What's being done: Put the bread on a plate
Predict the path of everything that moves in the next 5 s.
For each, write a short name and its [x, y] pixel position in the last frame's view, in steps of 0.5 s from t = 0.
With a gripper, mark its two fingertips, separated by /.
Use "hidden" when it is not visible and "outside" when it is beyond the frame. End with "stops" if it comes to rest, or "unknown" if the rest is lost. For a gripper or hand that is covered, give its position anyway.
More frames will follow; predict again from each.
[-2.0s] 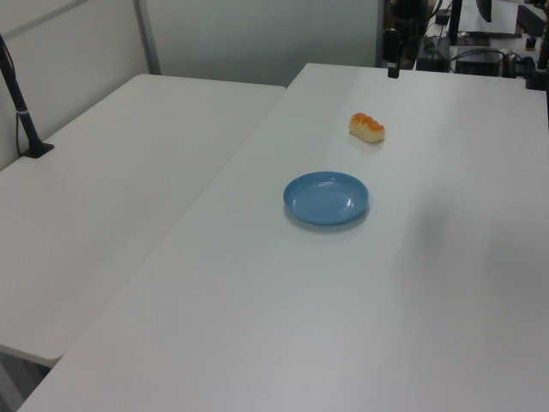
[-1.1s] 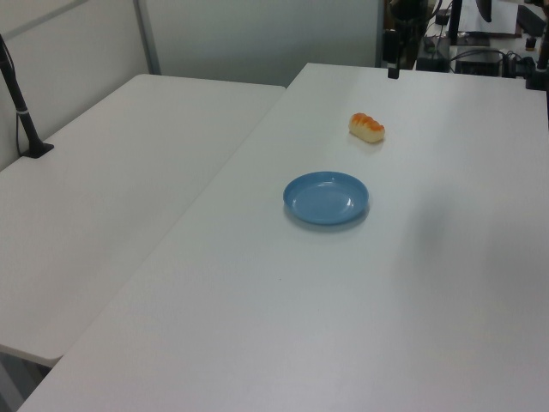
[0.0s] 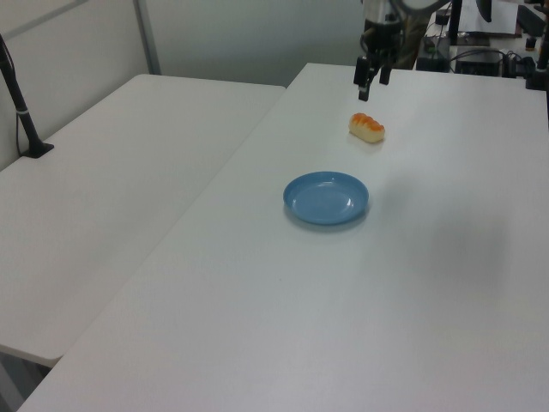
bread roll: [366, 128] [366, 128] [366, 128] [363, 127] [361, 127] [361, 127] [362, 127] [360, 126] [343, 131] [313, 160] [313, 182]
gripper: [384, 84]/[365, 99] [380, 102]/[359, 116] [385, 109]/[362, 121] [379, 116]/[354, 125] [378, 107]/[353, 115] [373, 116]/[347, 123] [373, 123]/[351, 129] [368, 128]/[357, 131] [346, 128]/[335, 132] [311, 158]/[300, 164] [319, 181]/[308, 189]

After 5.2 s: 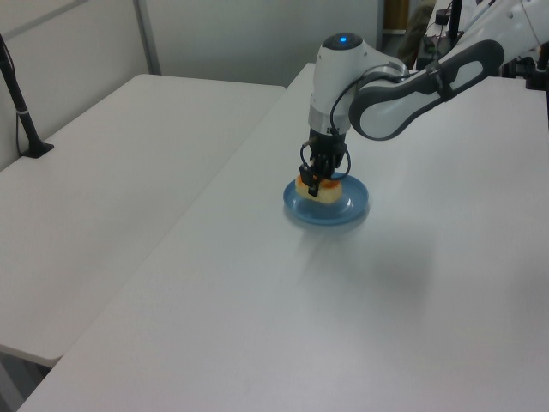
bread roll: [318, 188] [329, 201] stops
gripper: [323, 188]/[312, 196] [339, 186]/[316, 205] [363, 138]/[339, 155] [394, 82]/[375, 98] [399, 67]/[382, 82] [405, 62]/[390, 77] stops

